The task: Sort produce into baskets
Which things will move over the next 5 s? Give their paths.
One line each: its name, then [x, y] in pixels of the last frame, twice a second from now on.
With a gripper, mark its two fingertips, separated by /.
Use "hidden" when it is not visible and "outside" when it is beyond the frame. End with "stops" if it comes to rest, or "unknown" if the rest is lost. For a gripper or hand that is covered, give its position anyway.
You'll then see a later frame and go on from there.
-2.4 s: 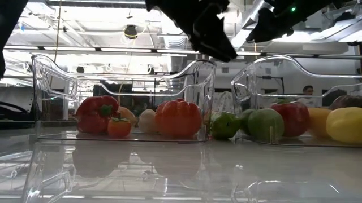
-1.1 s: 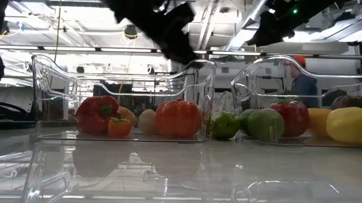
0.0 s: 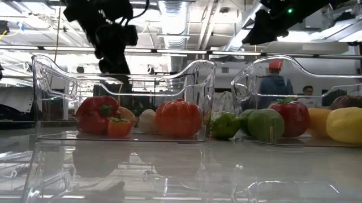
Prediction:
yellow-brown potato: [120, 117] [120, 117] [121, 117] [128, 118] [128, 118] [130, 112] [141, 81] [151, 49] [144, 71] [138, 93] [131, 115]
large ribbed tomato: [178, 118] [178, 118] [178, 118] [186, 118] stops
robot's left gripper: [129, 83]/[130, 77] [118, 104]/[119, 96] [114, 114]/[114, 107] [124, 110]/[125, 110] [126, 103]/[128, 101] [131, 108]/[135, 109] [128, 123]/[129, 126] [157, 63]/[155, 53] [156, 65]/[151, 49] [151, 88]/[157, 81] [158, 113]/[159, 111]

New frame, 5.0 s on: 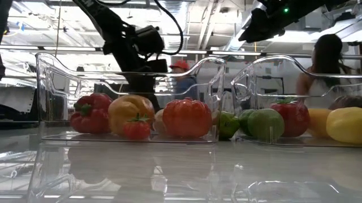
yellow-brown potato: [131, 115] [129, 115] [128, 115] [128, 115] [128, 115] [128, 115] [126, 115] [116, 114] [117, 114] [115, 115] [112, 115]
dark brown elongated vegetable: hidden hidden hidden hidden hidden hidden hidden hidden [162, 86] [158, 97] [152, 110]
clear plastic bin: [131, 103] [130, 102] [127, 101] [127, 101] [127, 101] [127, 101] [124, 101] [115, 100] stops
red bell pepper: [92, 114] [92, 114] [90, 113] [90, 113] [90, 113] [90, 113] [88, 113] [79, 113] stops
large ribbed tomato: [187, 118] [187, 118] [187, 118] [187, 118] [187, 118] [187, 118] [185, 118] [178, 118] stops
robot's left gripper: [158, 113]/[159, 111] [166, 119]/[162, 117] [167, 125]/[163, 124] [165, 121]/[163, 120] [157, 101]/[155, 100] [152, 98]/[151, 97] [143, 121]/[138, 118] [138, 127]/[134, 127] [146, 99]/[144, 99] [140, 77]/[136, 71] [147, 75]/[142, 69]

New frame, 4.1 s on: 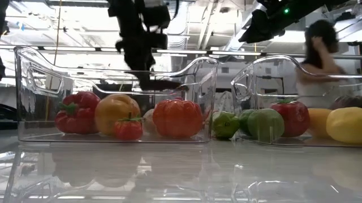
yellow-brown potato: [118, 114] [114, 115] [111, 115] stops
dark brown elongated vegetable: [162, 86] [156, 99] [151, 113] [146, 124] stops
robot's left gripper: [147, 89]/[145, 88] [137, 82]/[132, 76] [157, 66]/[151, 60] [154, 6]/[152, 1] [132, 7]/[128, 1] [130, 14]/[126, 8] [129, 20]/[127, 15] [128, 23]/[125, 18] [127, 26]/[124, 21] [124, 32]/[121, 27] [124, 33]/[120, 28]
robot's right gripper: [239, 41]/[247, 42] [238, 41]/[247, 42] [238, 42]/[245, 44] [212, 84]/[222, 83] [203, 110]/[215, 107] [213, 126]/[223, 122] [216, 126]/[222, 123] [210, 103]/[214, 102] [205, 84]/[214, 84] [180, 103]/[191, 103] [182, 111]/[193, 111]

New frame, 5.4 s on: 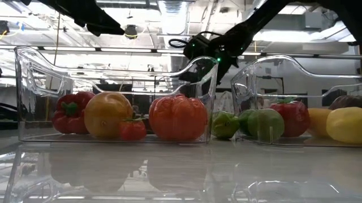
yellow-brown potato: [109, 115] [109, 115] [109, 115] [97, 114] [92, 114] stops
red bell pepper: hidden [180, 80] [154, 73] [142, 82] [137, 85] stops
clear plastic bin: [305, 104] [305, 104] [305, 104] [305, 104] [305, 104] [305, 104] [305, 104] [308, 104] [310, 103] [311, 103] [316, 103]
robot's right gripper: [182, 122]/[190, 120] [182, 70]/[186, 79] [171, 12]/[171, 33] [194, 53]/[199, 64] [216, 82]/[224, 92] [211, 113]/[219, 121] [211, 121]/[218, 128] [217, 126]/[218, 127] [215, 111]/[215, 111] [219, 99]/[218, 102] [227, 97]/[213, 102]

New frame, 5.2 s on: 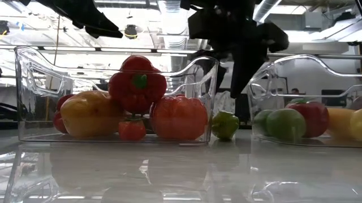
yellow-brown potato: [92, 114] [78, 114] [64, 113] [53, 113] [53, 113] [53, 113] [53, 113] [52, 113] [46, 113] [41, 112] [37, 112]
dark brown elongated vegetable: [146, 124] [134, 124] [122, 124] [113, 123] [113, 123] [113, 123] [113, 123] [112, 123] [108, 123] [104, 123] [102, 123]
red bell pepper: [137, 85] [124, 85] [110, 84] [100, 84] [100, 84] [100, 84] [100, 84] [99, 84] [94, 84] [90, 84] [87, 84]
green ridged gourd: [225, 125] [225, 125] [225, 125] [225, 125] [225, 125] [225, 125] [225, 125] [224, 125] [221, 122] [218, 119] [204, 112]
clear plastic bin: [115, 100] [104, 100] [93, 100] [84, 100] [84, 100] [84, 100] [84, 100] [83, 100] [80, 100] [77, 100] [76, 100]
clear plastic bin: [319, 103] [323, 103] [327, 102] [330, 101] [330, 101] [330, 101] [330, 101] [331, 101] [336, 101] [340, 101] [342, 100]
red bell pepper: [75, 113] [63, 113] [50, 113] [40, 113] [40, 113] [40, 113] [40, 113] [40, 113] hidden hidden hidden
large ribbed tomato: [178, 118] [167, 118] [156, 117] [147, 117] [147, 117] [147, 117] [147, 117] [146, 117] [143, 117] [139, 117] [138, 117]
robot's right gripper: [231, 98]/[210, 99] [221, 98]/[195, 91] [222, 113]/[193, 104] [221, 98]/[194, 91] [232, 100]/[205, 97] [210, 92]/[187, 90] [218, 87]/[200, 89] [236, 107]/[214, 106] [236, 122]/[214, 120] [228, 123]/[215, 121] [219, 82]/[208, 78]

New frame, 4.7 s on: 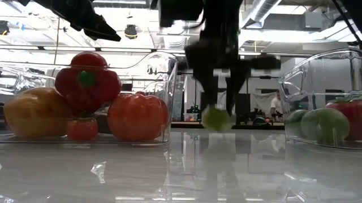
yellow-brown potato: [39, 112] [36, 112] [33, 112] stops
green ridged gourd: [217, 118] [195, 108] [173, 97] [156, 89] stops
robot's left gripper: [120, 39]/[116, 35] [117, 32]/[114, 27] [112, 18]/[107, 11] [112, 19]/[107, 12] [121, 3]/outside outside [115, 46]/[114, 37] [106, 57]/[103, 49] [105, 53]/[103, 45] [103, 68]/[100, 65] [101, 76]/[98, 74]
robot's right gripper: [228, 116]/[215, 115] [197, 56]/[189, 50] [144, 11]/[137, 8] [157, 30]/[147, 23] [206, 22]/[204, 26] [238, 38]/[236, 42] [262, 48]/[260, 52] [276, 46]/[273, 50] [275, 52]/[274, 56] [275, 64]/[274, 67] [278, 78]/[277, 80]

